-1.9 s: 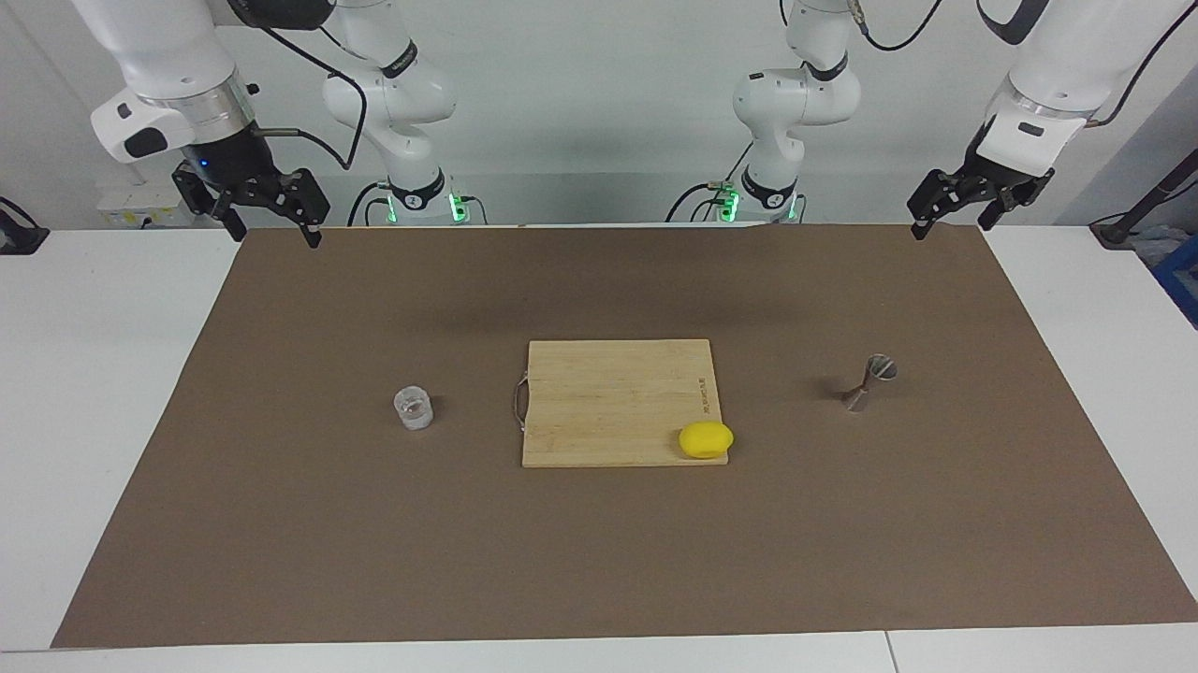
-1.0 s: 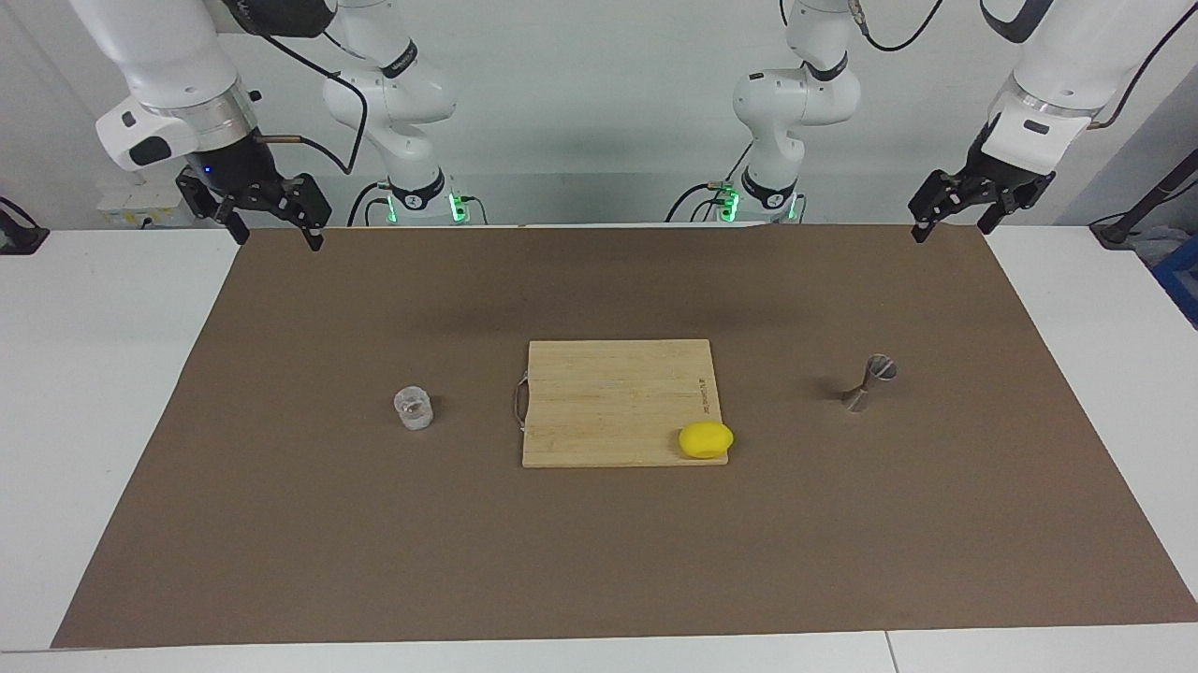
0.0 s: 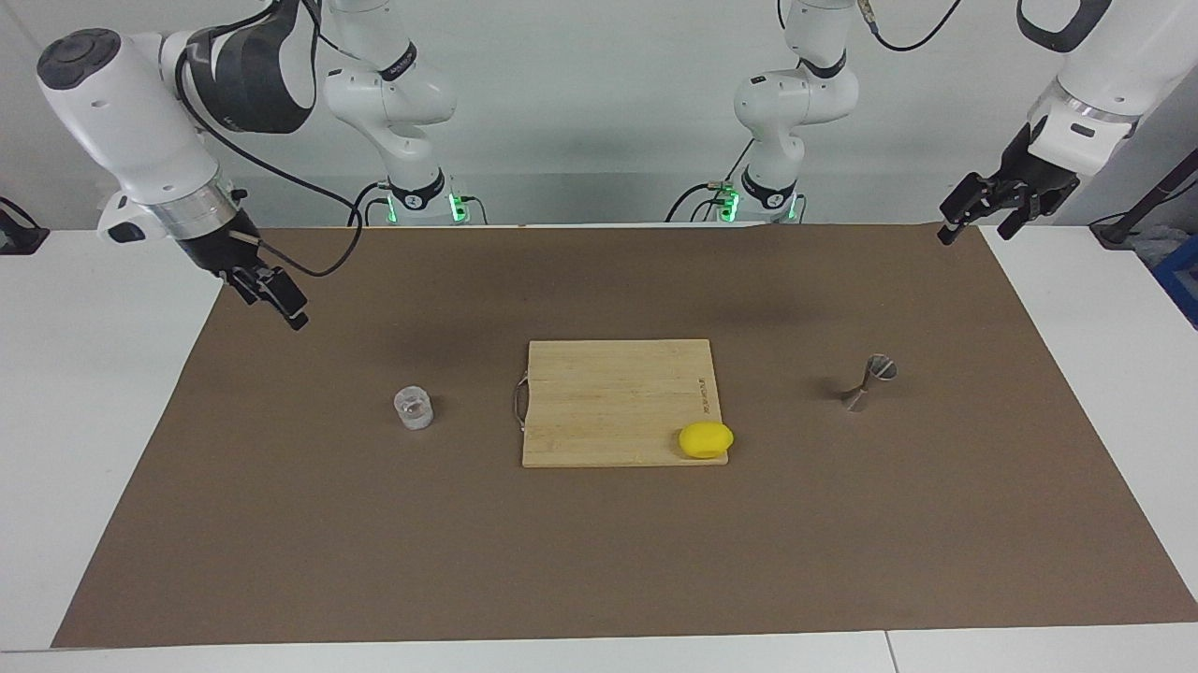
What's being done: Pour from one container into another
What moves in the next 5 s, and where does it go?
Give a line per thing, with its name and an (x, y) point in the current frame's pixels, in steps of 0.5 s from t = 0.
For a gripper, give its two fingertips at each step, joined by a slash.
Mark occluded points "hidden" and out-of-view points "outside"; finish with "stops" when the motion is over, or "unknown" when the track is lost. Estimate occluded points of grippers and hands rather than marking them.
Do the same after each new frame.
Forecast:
robot's left gripper: (948, 238)/(1003, 233) (938, 239)/(995, 235) (947, 237)/(997, 238) (940, 248)/(969, 258) (940, 271)/(962, 291) (938, 279)/(960, 312) (932, 279)/(949, 327) (920, 289)/(934, 342) (913, 299)/(927, 351) (904, 322)/(922, 372) (889, 339)/(910, 385)
robot's right gripper: (257, 301)/(300, 324) (267, 299)/(303, 324) (289, 306)/(319, 333) (290, 306)/(317, 333) (283, 306)/(308, 333) (291, 303)/(318, 330) (303, 305)/(330, 332) (316, 306)/(339, 335) (331, 344)/(332, 379) (350, 365)/(333, 407) (367, 367)/(351, 412)

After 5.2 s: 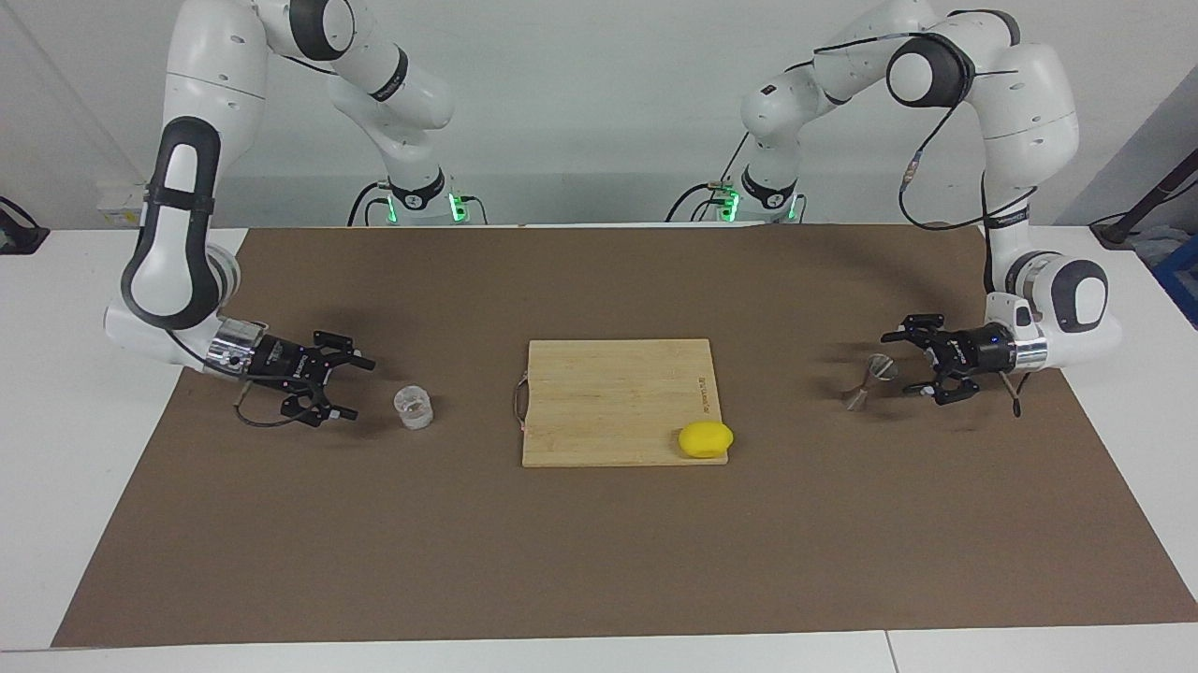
small clear glass: (414, 408) (414, 408) (414, 408) (414, 408) (414, 408) (413, 412) (411, 418) (409, 422) (409, 423) (428, 411) (454, 395)
metal jigger: (869, 383) (869, 383) (869, 383) (868, 383) (867, 383) (862, 383) (852, 382) (821, 372) (770, 356) (720, 355) (666, 362)
robot's left gripper: (886, 340)/(907, 387) (874, 341)/(895, 387) (869, 343)/(888, 386) (868, 348)/(882, 381) (867, 352)/(879, 378) (866, 353)/(877, 378) (850, 351)/(860, 376) (814, 340)/(820, 366) (770, 322)/(774, 347) (711, 323)/(715, 349) (665, 333)/(671, 360)
robot's right gripper: (375, 370)/(359, 416) (391, 379)/(376, 425) (413, 384)/(403, 431) (425, 386)/(415, 433) (425, 391)/(415, 436) (426, 405)/(420, 430) (422, 411)/(416, 437) (422, 414)/(415, 442) (427, 415)/(418, 443) (443, 400)/(435, 429) (467, 387)/(461, 415)

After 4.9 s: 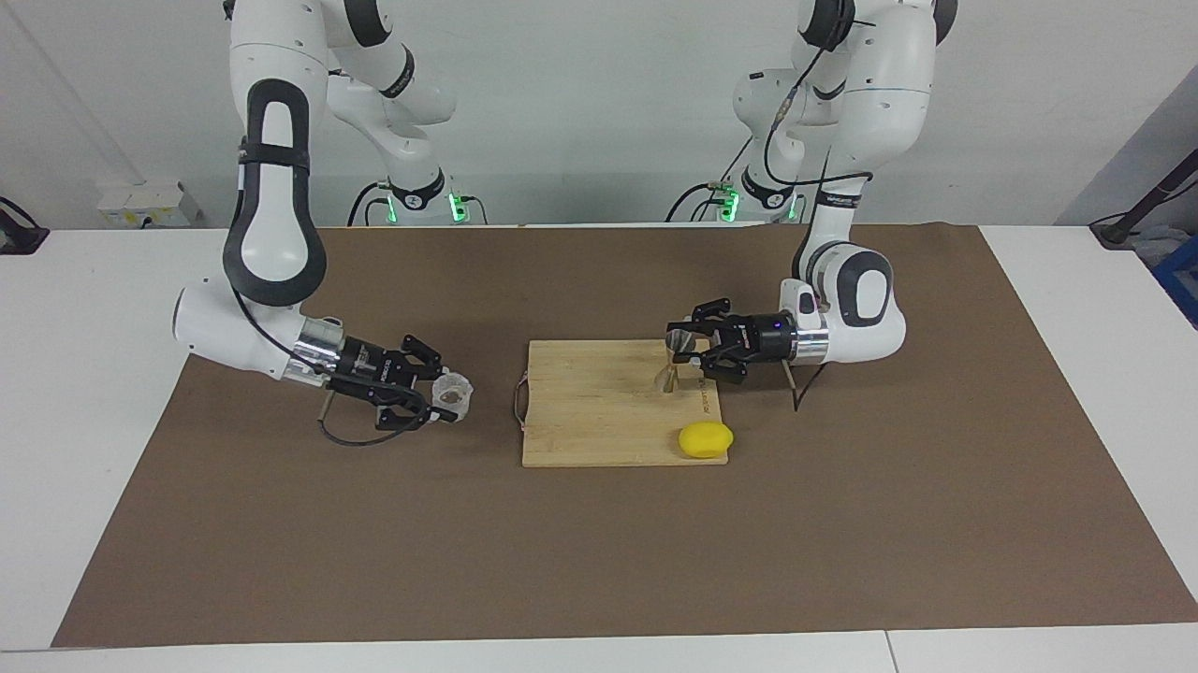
small clear glass: (451, 396) (467, 389) (468, 387) (480, 384) (495, 380) (516, 372) (538, 366) (552, 361) (554, 361) (563, 359) (568, 359)
metal jigger: (674, 361) (629, 368) (598, 372) stops
robot's left gripper: (673, 331)/(678, 357) (624, 341)/(631, 368) (590, 346)/(599, 373) (586, 354)/(596, 380) (587, 353)/(600, 384) (594, 346)/(612, 391) (627, 345)/(646, 390) (687, 341)/(706, 385) (756, 326)/(776, 367) (798, 312)/(815, 351) (853, 301)/(868, 341)
robot's right gripper: (463, 388)/(457, 417) (480, 380)/(475, 409) (479, 378)/(473, 407) (489, 378)/(484, 406) (506, 374)/(503, 402) (520, 365)/(519, 391) (544, 362)/(545, 387) (558, 358)/(561, 383) (554, 358)/(558, 383) (565, 359)/(567, 384) (568, 360)/(570, 385)

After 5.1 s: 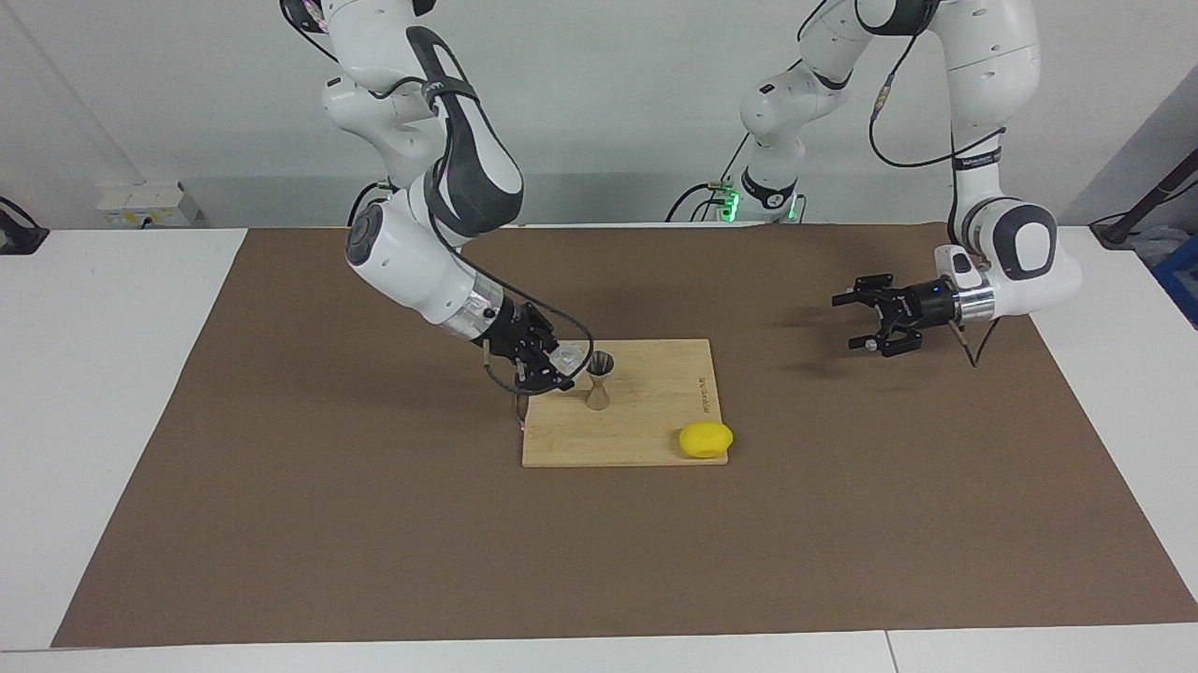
robot's left gripper: (868, 299)/(883, 340) (917, 280)/(933, 324) (950, 253)/(973, 299) (940, 235)/(973, 281) (912, 223)/(962, 264) (893, 210)/(956, 225) (914, 196)/(976, 193) (937, 193)/(997, 187) (929, 189)/(988, 183) (912, 235)/(969, 230) (901, 281)/(957, 275)

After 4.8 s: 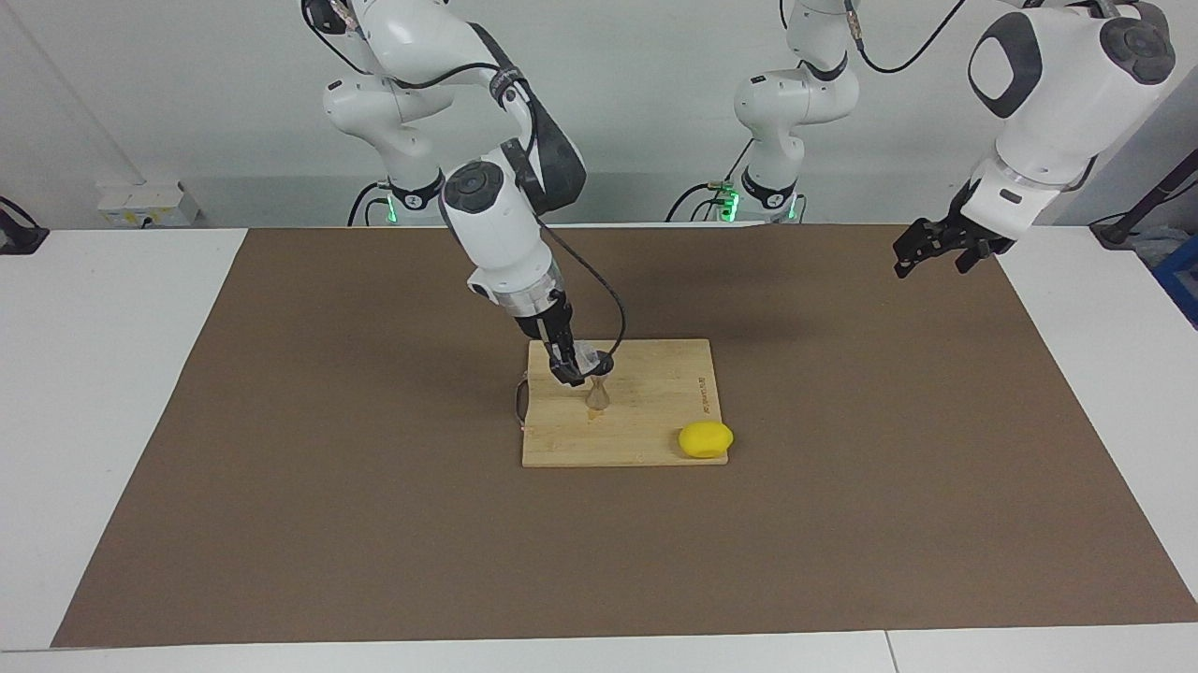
small clear glass: (584, 359) (582, 357) (583, 357) (583, 357) (585, 355) (582, 355) (530, 368) (456, 392) (375, 409) (359, 414) (377, 413)
robot's left gripper: (905, 271)/(961, 265) (894, 285)/(950, 279) (889, 291)/(944, 284) (890, 293)/(945, 285) (892, 293)/(947, 284) (893, 293)/(948, 284) (894, 291)/(949, 283) (896, 290)/(951, 281) (897, 288)/(952, 280) (895, 277)/(950, 268) (900, 268)/(954, 259)
robot's right gripper: (573, 359)/(578, 383) (573, 358)/(579, 381) (574, 358)/(580, 381) (572, 359)/(577, 382) (574, 358)/(580, 381) (578, 356)/(581, 380) (534, 366)/(530, 393) (445, 395)/(429, 424) (391, 404)/(373, 430) (376, 412)/(360, 437) (393, 406)/(380, 430)

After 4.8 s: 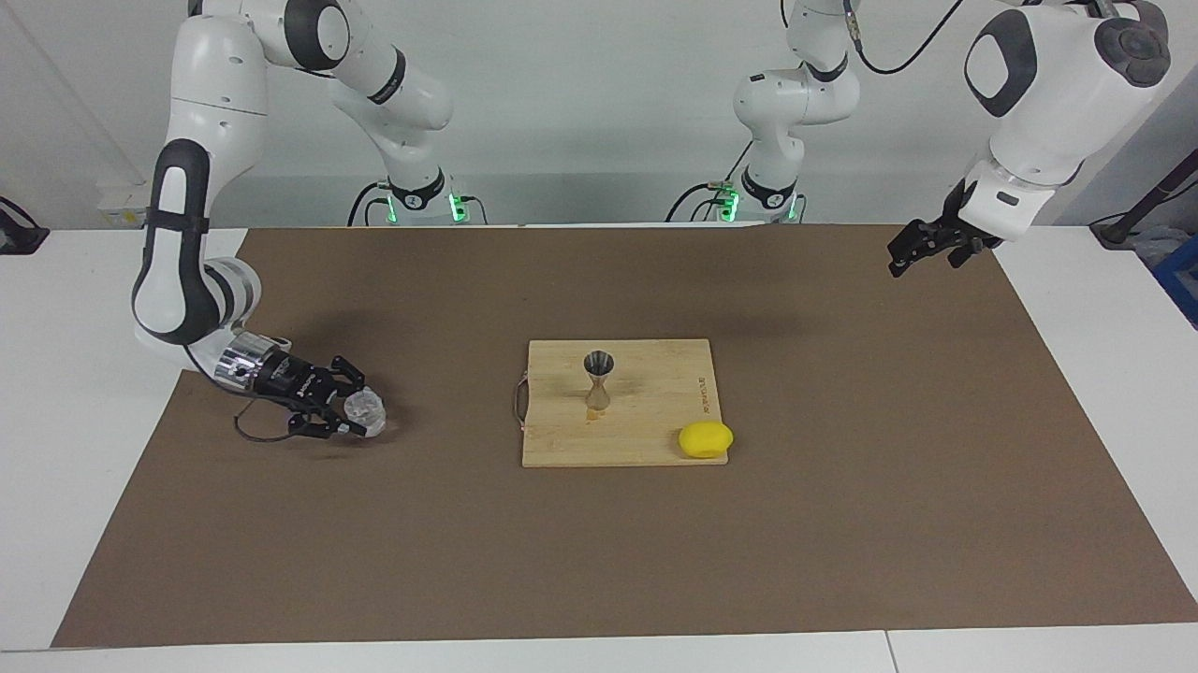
small clear glass: (365, 413) (403, 413) stops
robot's left gripper: (898, 271)/(953, 262) (902, 259)/(957, 250) (901, 259)/(956, 250) (902, 260)/(956, 251) (900, 260)/(955, 251) (908, 259)/(963, 250) (920, 255)/(975, 245) stops
robot's right gripper: (383, 408)/(368, 432) (421, 405)/(410, 430) (424, 407)/(414, 430) (421, 398)/(402, 440) (389, 388)/(365, 428) (348, 350)/(344, 380) (300, 332)/(341, 355) (269, 275)/(326, 292) (236, 228)/(298, 242) (246, 220)/(310, 229) (246, 226)/(311, 234)

